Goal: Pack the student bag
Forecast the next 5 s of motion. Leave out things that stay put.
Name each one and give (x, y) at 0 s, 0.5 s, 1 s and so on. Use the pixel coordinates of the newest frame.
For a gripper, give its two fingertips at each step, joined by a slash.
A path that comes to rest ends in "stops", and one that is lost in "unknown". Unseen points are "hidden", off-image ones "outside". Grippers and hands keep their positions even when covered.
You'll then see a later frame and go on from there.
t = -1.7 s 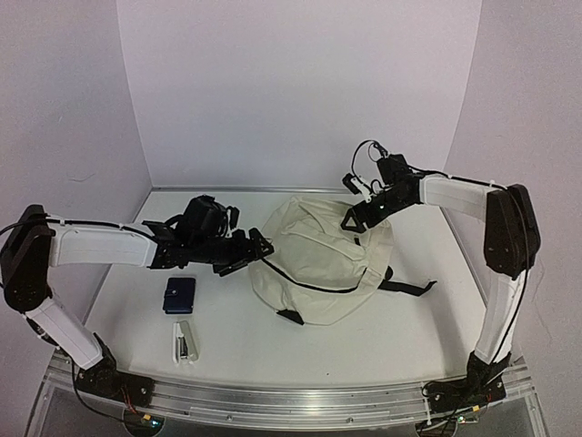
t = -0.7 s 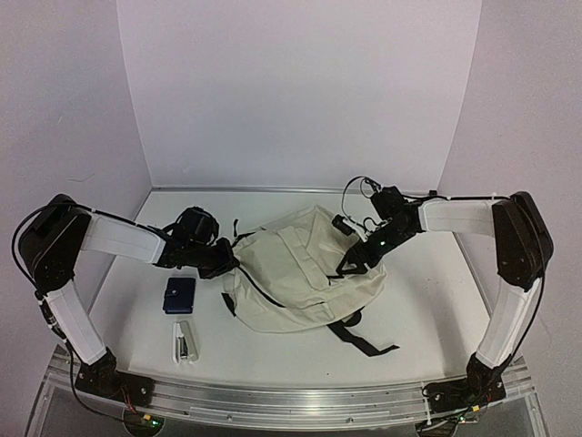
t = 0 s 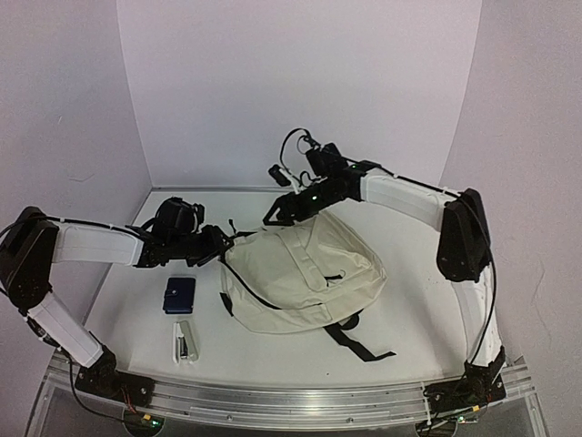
cream backpack with black straps: (304, 273) (314, 280) (325, 288) (326, 287) (326, 287) (326, 287) (321, 286) (312, 280) (304, 273) (301, 269) (303, 282)
robot's left gripper: (219, 250)/(232, 243) (234, 254)/(237, 252) (257, 254)/(258, 254) (261, 256)/(262, 256) (261, 257)/(262, 257) (257, 254)/(258, 254) (250, 253)/(250, 252) (245, 245)/(249, 243) (236, 209)/(248, 204) (232, 248)/(256, 237) (243, 265)/(255, 259)
robot's right gripper: (266, 223)/(278, 218) (258, 241)/(271, 236) (290, 249)/(301, 243) (272, 220)/(287, 221) (259, 228)/(272, 230) (269, 232)/(269, 232) (292, 225)/(292, 225) (317, 203)/(333, 206) (359, 223)/(375, 224) (353, 242)/(362, 244) (367, 265)/(367, 265)

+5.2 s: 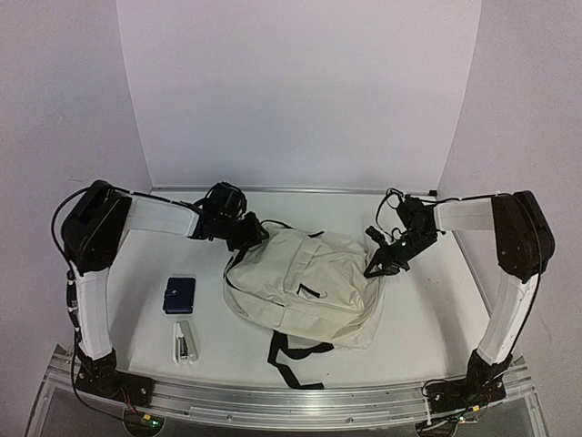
cream backpack with black straps: (304, 287) (285, 282) (287, 282) (296, 282) (308, 285) (309, 285) (309, 285) (310, 286) (309, 285) (305, 283) (303, 282)
robot's left gripper: (261, 240)/(267, 235) (252, 218)/(271, 209) (211, 259)/(236, 246) (236, 269)/(246, 264) (253, 256)/(258, 253) (253, 256)/(257, 253) (252, 256)/(256, 254) (252, 255)/(254, 254) (248, 255)/(248, 255) (242, 254)/(243, 253) (240, 261)/(241, 260)
robot's right gripper: (365, 276)/(366, 276) (349, 269)/(362, 270) (332, 231)/(350, 228) (340, 276)/(348, 275) (339, 242)/(353, 235) (290, 274)/(300, 266) (275, 278)/(284, 272) (279, 277)/(281, 276) (298, 263)/(298, 263) (338, 247)/(338, 247) (357, 229)/(358, 229)

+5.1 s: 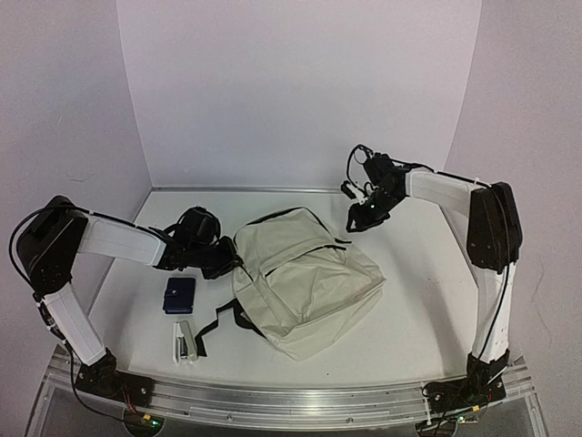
robot's left gripper: (241, 263)/(241, 262) (240, 264)/(241, 264) (239, 264)/(240, 263) (237, 263)/(237, 262) (239, 261)/(240, 261) (216, 271)/(238, 262) (248, 249)/(274, 247) (284, 243)/(308, 246) (292, 250)/(292, 250) (291, 258)/(291, 258) (286, 260)/(286, 260)
robot's right gripper: (348, 230)/(356, 227) (338, 230)/(350, 227) (337, 249)/(344, 247) (345, 238)/(345, 238) (344, 223)/(344, 223) (337, 218)/(337, 217) (339, 217)/(354, 216) (362, 271)/(381, 271) (364, 272)/(366, 272) (353, 234)/(359, 233) (325, 221)/(339, 218)

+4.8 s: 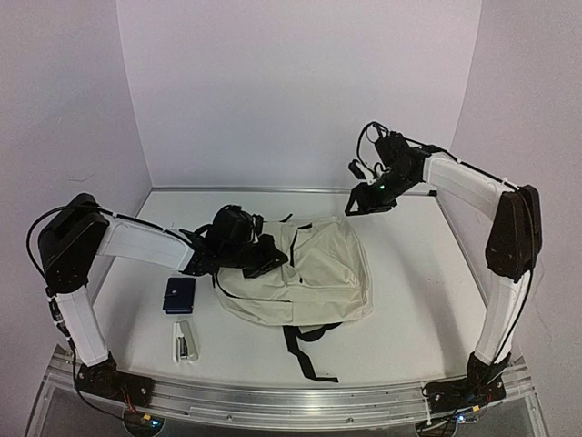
white stapler: (185, 342) (185, 342) (185, 342) (185, 342) (185, 342) (185, 342) (185, 342) (185, 342) (185, 342) (191, 335) (203, 323)
robot's left gripper: (285, 260)/(285, 260) (287, 260)/(287, 260) (284, 260)/(284, 260) (284, 260)/(284, 260) (284, 260)/(284, 260) (283, 260)/(283, 260) (258, 268)/(274, 254) (189, 351)/(216, 338) (153, 348)/(176, 335) (160, 349)/(185, 332) (182, 340)/(204, 328)
robot's right gripper: (346, 214)/(360, 212) (302, 249)/(317, 245) (312, 255)/(313, 254) (327, 249)/(327, 249) (299, 245)/(320, 236) (316, 252)/(320, 250) (314, 250)/(314, 250) stops

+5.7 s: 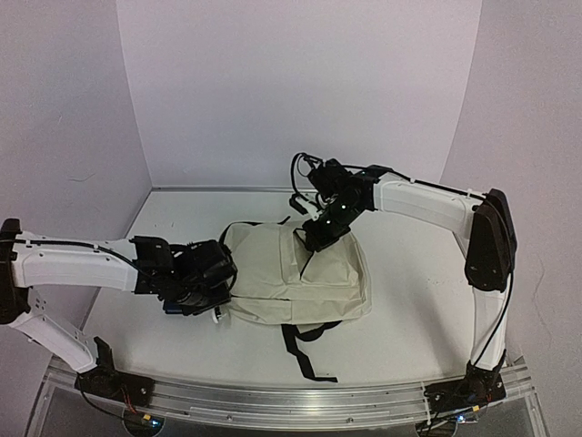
white stapler: (218, 306) (258, 245) (289, 232) (296, 244) (297, 247) hidden hidden hidden hidden hidden hidden
robot's left gripper: (210, 300)/(225, 294) (254, 233)/(268, 228) (287, 230)/(299, 224) (292, 244)/(304, 235) (284, 250)/(305, 237) (273, 231)/(284, 224) (298, 247)/(304, 244) (294, 250)/(311, 242) (201, 283)/(235, 264) (153, 304)/(181, 283) (159, 308)/(177, 292)
robot's right gripper: (309, 247)/(309, 247) (310, 239)/(310, 239) (308, 238)/(308, 238) (309, 237)/(309, 237) stops

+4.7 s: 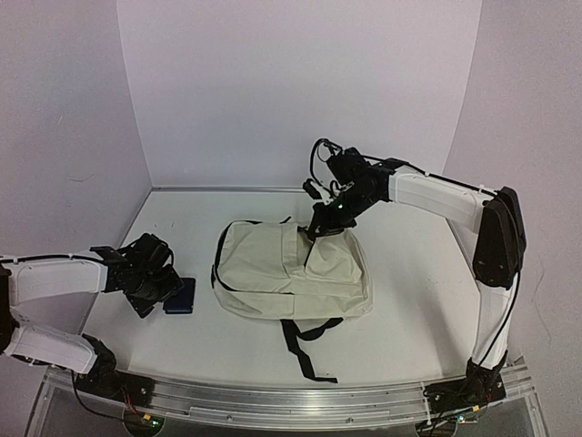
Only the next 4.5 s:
navy blue wallet: (179, 295) (182, 292) (186, 287) (186, 241) (254, 234) (288, 245) (303, 246) hidden hidden hidden
robot's left gripper: (152, 305)/(177, 285) (165, 305)/(178, 292) (172, 292)/(172, 292) (170, 238)/(170, 238) (242, 228)/(242, 227) (277, 237)/(277, 237) (293, 243)/(293, 243) (322, 243)/(322, 243) (306, 261)/(317, 254) (266, 250)/(286, 241)
robot's right gripper: (311, 235)/(311, 235) (311, 234)/(311, 234) (311, 235)/(311, 235) (310, 235)/(310, 235) (310, 234)/(310, 234) (309, 234)/(309, 234) (309, 233)/(309, 233) (313, 233)/(313, 233) (312, 235)/(312, 235) (308, 247)/(310, 246)

